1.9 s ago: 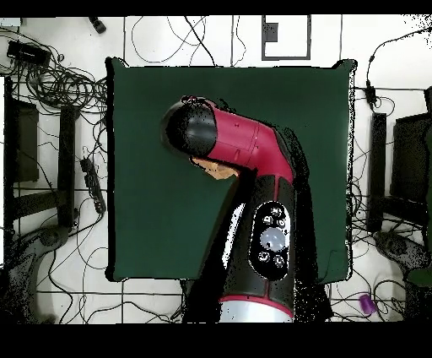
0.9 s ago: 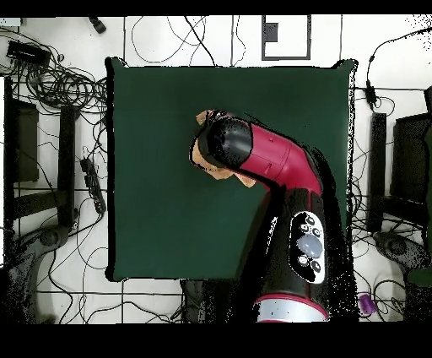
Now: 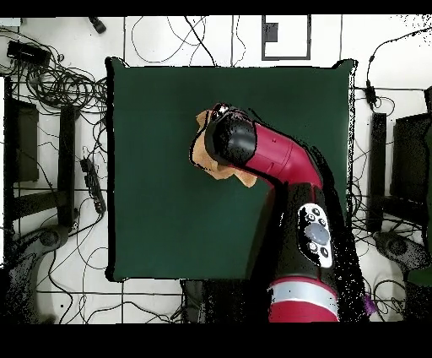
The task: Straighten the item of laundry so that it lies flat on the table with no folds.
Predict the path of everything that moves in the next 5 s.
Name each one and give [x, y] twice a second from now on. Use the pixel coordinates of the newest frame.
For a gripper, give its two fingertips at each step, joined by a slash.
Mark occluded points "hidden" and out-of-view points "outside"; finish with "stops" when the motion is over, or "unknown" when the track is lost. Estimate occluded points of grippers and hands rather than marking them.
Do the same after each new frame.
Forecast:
tan towel: [220, 151] [220, 151] [215, 152] [211, 153] [211, 153] [211, 153] [211, 153] [211, 153] [211, 153] [210, 152] [208, 151]
gripper: [229, 110]/[242, 117] [221, 121]/[233, 127] [200, 135]/[212, 139] [182, 135]/[195, 139] [183, 134]/[195, 140] [186, 131]/[189, 132] [187, 127]/[187, 127] [210, 124]/[210, 124] [230, 127]/[234, 130] [222, 129]/[232, 136] [210, 126]/[221, 133]

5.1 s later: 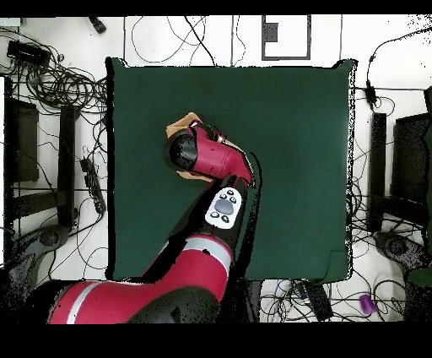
gripper: [209, 125]/[220, 131] [195, 115]/[207, 122] [201, 109]/[213, 117] [222, 107]/[234, 116] [213, 109]/[225, 117] [202, 107]/[214, 114] [194, 104]/[206, 112] [188, 107]/[199, 115] [190, 126]/[202, 133] [209, 139]/[221, 147] [208, 145]/[221, 151]

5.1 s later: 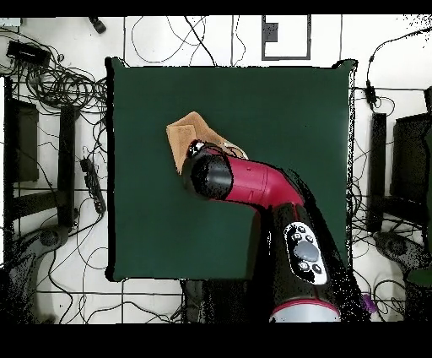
tan towel: [207, 151] [207, 151] [207, 151] [207, 151] [207, 151] [207, 151] [207, 151] [206, 150] [204, 150] [197, 152] [184, 156]
gripper: [205, 146]/[218, 151] [193, 149]/[207, 155] [188, 149]/[201, 154] [178, 153]/[191, 157] [186, 162]/[186, 162] [185, 161]/[185, 161] [184, 160]/[184, 160] [179, 151]/[179, 151] [176, 143]/[176, 143] [165, 145]/[165, 145] [145, 144]/[145, 144]

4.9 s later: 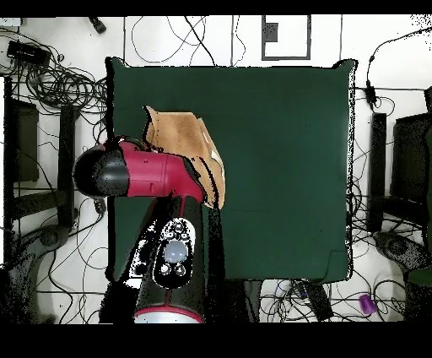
tan towel: [184, 156] [183, 159] [181, 159] [169, 160] [158, 160] stops
gripper: [146, 144]/[146, 144] [148, 143]/[148, 143] [151, 143]/[151, 143] [127, 143]/[127, 143] [111, 139]/[116, 143] [106, 134]/[119, 142] [121, 123]/[133, 132] [213, 92]/[223, 106] [299, 96]/[307, 113] [337, 103]/[346, 120] [336, 101]/[345, 117]

